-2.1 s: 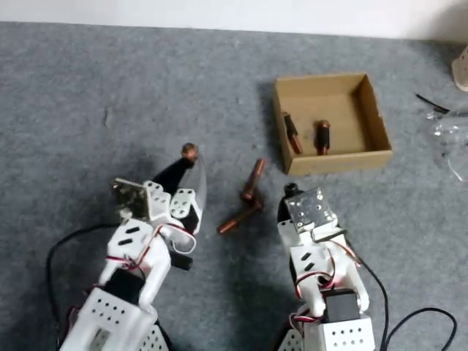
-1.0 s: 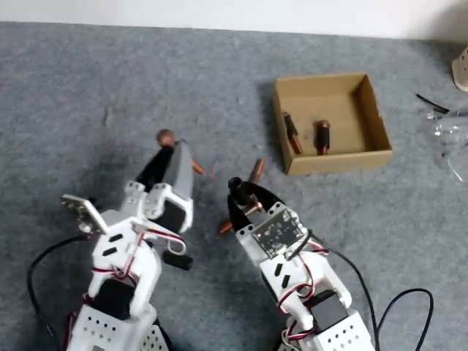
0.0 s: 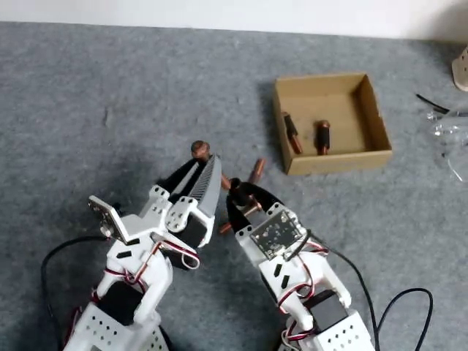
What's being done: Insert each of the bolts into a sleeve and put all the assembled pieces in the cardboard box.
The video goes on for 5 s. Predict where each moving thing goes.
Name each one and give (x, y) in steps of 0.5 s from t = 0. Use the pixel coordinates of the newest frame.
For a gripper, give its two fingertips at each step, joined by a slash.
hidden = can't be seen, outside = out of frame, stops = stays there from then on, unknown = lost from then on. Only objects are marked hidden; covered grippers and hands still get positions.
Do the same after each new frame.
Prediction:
copper bolt: (214, 166) (212, 162) (213, 168) (215, 170) (217, 172) (219, 172) (216, 171) (225, 183) (231, 191) (236, 191) (247, 191)
black sleeve: (238, 192) (238, 192) (238, 193) (235, 198) (231, 204) (235, 203) (238, 199) (238, 198) (238, 198) (242, 197) (250, 194)
left gripper: (198, 158)/(216, 155) (196, 155)/(216, 151) (198, 160)/(217, 157) (200, 162)/(219, 160) (203, 163)/(222, 161) (204, 165)/(223, 163) (201, 164)/(221, 161) (211, 176)/(229, 173) (215, 182)/(234, 179) (207, 178)/(225, 175) (187, 166)/(200, 165)
right gripper: (229, 196)/(244, 183) (229, 196)/(244, 183) (229, 197)/(244, 183) (226, 202)/(241, 188) (222, 208)/(237, 193) (225, 205)/(241, 191) (228, 202)/(243, 188) (229, 201)/(244, 187) (229, 201)/(244, 187) (232, 200)/(247, 186) (240, 196)/(255, 183)

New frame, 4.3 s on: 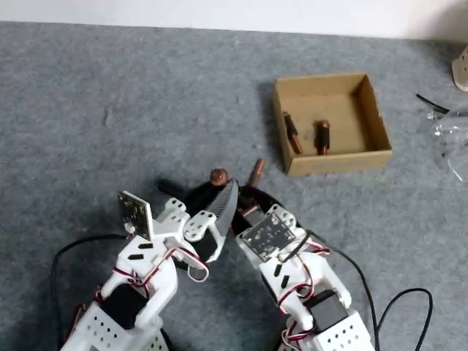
copper bolt: (231, 191) (242, 191) (254, 191) (265, 185) (277, 169) (289, 153) (298, 141) (302, 134) hidden hidden hidden
black sleeve: (238, 198) (247, 195) (255, 193) (264, 185) (277, 169) (289, 153) (296, 143) hidden hidden hidden hidden
copper bolt with black sleeve: (322, 138) (322, 138) (322, 138) (322, 138) hidden hidden hidden hidden hidden hidden (336, 141)
left gripper: (216, 182)/(235, 179) (195, 171)/(210, 169) (175, 160)/(185, 159) (160, 154)/(167, 155) (155, 157)/(161, 158) (150, 159)/(154, 161) (147, 161)/(151, 162) stops
right gripper: (229, 201)/(244, 187) (236, 197)/(252, 184) (244, 194)/(260, 182) (254, 185)/(270, 174) (267, 167)/(283, 158) (280, 149)/(296, 142) (290, 137)/(306, 131) (295, 133)/(311, 129) (296, 131)/(319, 127) (296, 125)/(323, 122) (287, 108)/(317, 104)

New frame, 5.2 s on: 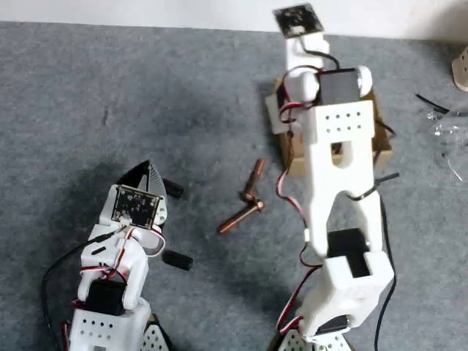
left gripper: (147, 161)/(151, 162) (145, 161)/(149, 162) (143, 160)/(146, 162) (139, 160)/(143, 162) (129, 159)/(133, 161) (111, 159)/(116, 160) (96, 158)/(100, 159) (92, 157)/(97, 156) (92, 157)/(96, 156) (95, 157)/(100, 157) (106, 158)/(114, 159)
right gripper: (284, 102)/(314, 98) (267, 141)/(292, 133) (250, 179)/(270, 168) (232, 214)/(251, 200) (235, 221)/(252, 206) (204, 215)/(221, 197) (166, 201)/(181, 181) (161, 197)/(174, 179) (162, 195)/(173, 180) (171, 196)/(182, 183) (199, 201)/(211, 189)

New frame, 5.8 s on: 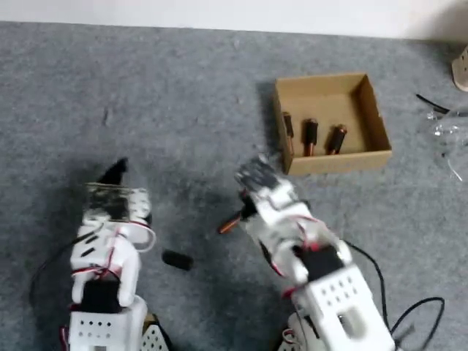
copper bolt: (241, 216) (241, 216) hidden hidden hidden hidden hidden (199, 192) (178, 161) (178, 154) (201, 162)
black sleeve: (252, 204) (285, 207) (304, 205) (312, 202) (319, 199) (318, 198) (317, 197) (316, 196) (283, 192) (270, 179) (251, 189)
left gripper: (124, 158)/(137, 162) (184, 177)/(198, 188) (215, 191)/(229, 205) (228, 202)/(239, 214) (238, 210)/(247, 221) (236, 208)/(245, 218) (231, 203)/(239, 213) (199, 181)/(209, 189) (174, 151)/(187, 155) (172, 146)/(187, 146) (189, 154)/(206, 152)
right gripper: (244, 208)/(259, 199) (276, 207)/(292, 202) (293, 205)/(311, 201) (302, 202)/(320, 200) (309, 199)/(327, 198) (307, 198)/(326, 197) (307, 197)/(325, 195) (307, 196)/(324, 194) (273, 193)/(290, 187) (259, 180)/(277, 172) (242, 191)/(258, 180)

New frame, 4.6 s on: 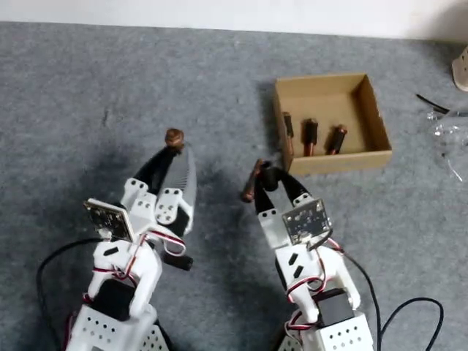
copper bolt: (178, 154) (206, 163) (212, 163) (212, 163) (212, 163) (211, 164) (222, 172) (235, 183) (249, 193) (259, 189) (270, 185)
black sleeve: (268, 176) (246, 192) (242, 195) (240, 195) (237, 195) (235, 195) (238, 194) (243, 193) (248, 192) (259, 187) (269, 182)
left gripper: (172, 146)/(187, 146) (194, 155)/(211, 153) (198, 156)/(216, 153) (197, 156)/(216, 153) (197, 157)/(215, 154) (197, 157)/(214, 155) (198, 158)/(223, 160) (199, 160)/(234, 167) (200, 162)/(246, 174) (190, 166)/(219, 174) (180, 170)/(191, 174)
right gripper: (258, 177)/(276, 168) (237, 195)/(254, 183) (233, 198)/(249, 186) (231, 198)/(247, 185) (228, 199)/(244, 185) (224, 199)/(240, 184) (228, 198)/(244, 183) (233, 197)/(249, 182) (238, 196)/(254, 181) (248, 190)/(266, 176) (258, 183)/(277, 172)

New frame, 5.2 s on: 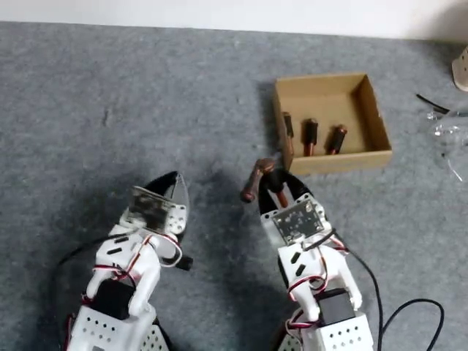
copper bolt: (274, 183) (282, 176) hidden (291, 121) hidden hidden hidden (298, 128) stops
black sleeve: (273, 180) (282, 174) (280, 144) hidden hidden hidden hidden (298, 121) stops
copper bolt with black sleeve: (336, 141) (336, 141) (336, 141) (336, 141) (328, 138) (319, 135) (321, 136) hidden (321, 136) stops
left gripper: (175, 172)/(181, 174) (144, 163)/(148, 165) (144, 163)/(148, 165) (144, 163)/(148, 165) (144, 163)/(148, 165) (144, 163)/(148, 165) (144, 163)/(148, 165) (140, 163)/(144, 164) (122, 162)/(125, 163) (101, 161)/(105, 162) (88, 161)/(93, 162)
right gripper: (263, 181)/(282, 170) (271, 173)/(290, 164) (271, 142)/(288, 136) (281, 128)/(299, 123) (285, 128)/(305, 124) (286, 130)/(310, 126) (285, 132)/(312, 127) (272, 147)/(296, 140) (224, 194)/(248, 181) (192, 236)/(210, 218) (173, 262)/(187, 240)

